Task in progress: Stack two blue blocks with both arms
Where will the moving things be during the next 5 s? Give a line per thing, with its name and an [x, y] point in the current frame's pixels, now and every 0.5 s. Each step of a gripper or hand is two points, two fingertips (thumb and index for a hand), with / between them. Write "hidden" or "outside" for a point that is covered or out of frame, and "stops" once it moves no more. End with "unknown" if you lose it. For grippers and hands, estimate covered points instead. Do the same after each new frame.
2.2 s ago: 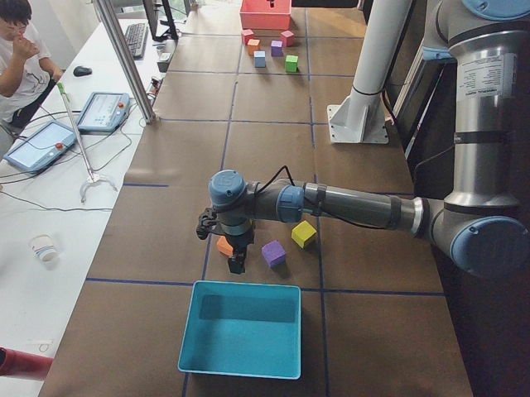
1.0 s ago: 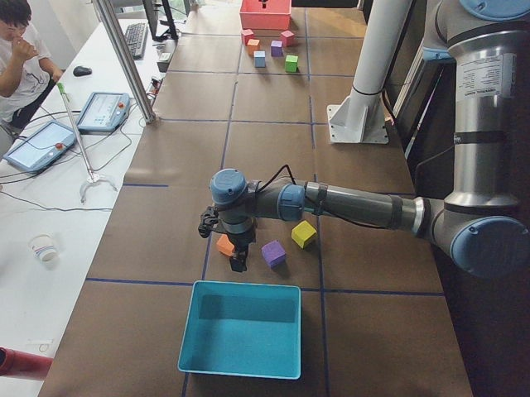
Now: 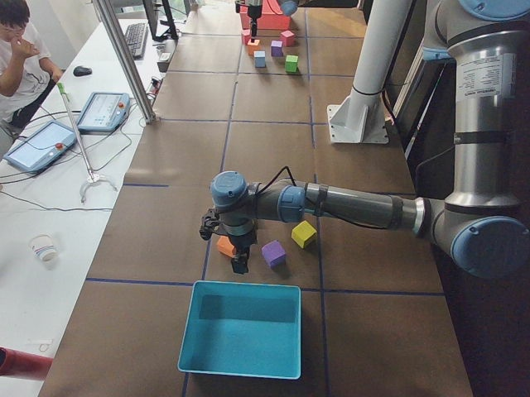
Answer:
light blue block: [260, 59] [260, 59] [260, 59] [260, 59] [255, 66] [249, 73] [244, 81] [248, 99] [253, 119] stops
hand on the left: [16, 38]/[27, 42] [15, 37]/[24, 37] [14, 37]/[21, 33] [14, 40]/[22, 38] [26, 48]/[34, 48] [38, 55]/[47, 58] [51, 62]/[60, 68] [53, 71]/[61, 75] [55, 79]/[61, 83] stops
hand on the right: [56, 75]/[54, 82] [56, 75]/[54, 82] [56, 75]/[54, 82] [56, 75]/[54, 82] [54, 71]/[55, 79] [52, 67]/[57, 75] [50, 62]/[58, 72] [54, 66]/[60, 76] [58, 71]/[61, 79] stops
robot's right gripper: [252, 46]/[252, 38] [253, 56]/[252, 47] [256, 59]/[255, 50] [260, 65]/[259, 55] [261, 69]/[259, 61] [255, 71]/[254, 65] [243, 88]/[244, 82] [246, 115]/[248, 108] [250, 126]/[252, 118] [247, 124]/[249, 113] [231, 95]/[233, 85]

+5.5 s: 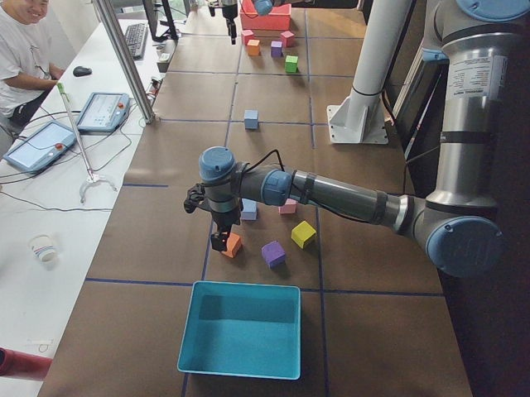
light blue block: [248, 208] [248, 208] [248, 208] [248, 208] [248, 208] [248, 207] [248, 206] [241, 161] [243, 128] [250, 107] [250, 106]
hand on the left: [55, 80]/[61, 84] [55, 79]/[61, 82] [55, 78]/[61, 80] [55, 77]/[61, 78] [54, 76]/[61, 77] [54, 75]/[61, 76] [53, 74]/[60, 75] [49, 70]/[58, 71] stops
robot's left gripper: [225, 249]/[237, 226] [217, 227]/[229, 205] [234, 206]/[242, 186] [242, 214]/[247, 194] [248, 217]/[252, 198] [251, 222]/[254, 204] [253, 217]/[255, 205] [242, 173]/[244, 162] [251, 125]/[252, 116] [255, 113]/[256, 106] [254, 116]/[255, 108]
robot's right gripper: [234, 47]/[231, 39] [257, 19]/[251, 12] [268, 12]/[263, 6] stops

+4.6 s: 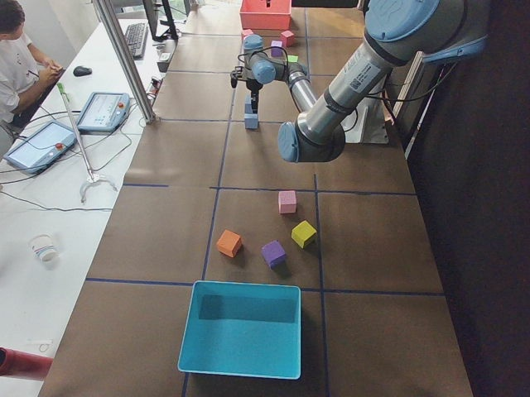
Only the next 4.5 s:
hand on the left: [49, 69]/[58, 70] [49, 69]/[59, 71] [50, 70]/[59, 71] [50, 70]/[60, 71] [51, 77]/[59, 77] [51, 84]/[58, 82] [49, 86]/[55, 84] [46, 89]/[53, 87] outside outside
hand on the right: [54, 65]/[60, 71] [54, 65]/[61, 71] [54, 65]/[61, 71] [55, 65]/[61, 70] outside outside outside [49, 84]/[47, 91] outside outside
robot's left gripper: [255, 114]/[256, 106] [254, 116]/[255, 108] [252, 117]/[253, 106] [240, 114]/[242, 100] [198, 153]/[207, 136] [189, 233]/[202, 211] [216, 288]/[226, 261] [238, 308]/[245, 279] [240, 304]/[247, 275] [240, 299]/[247, 270]

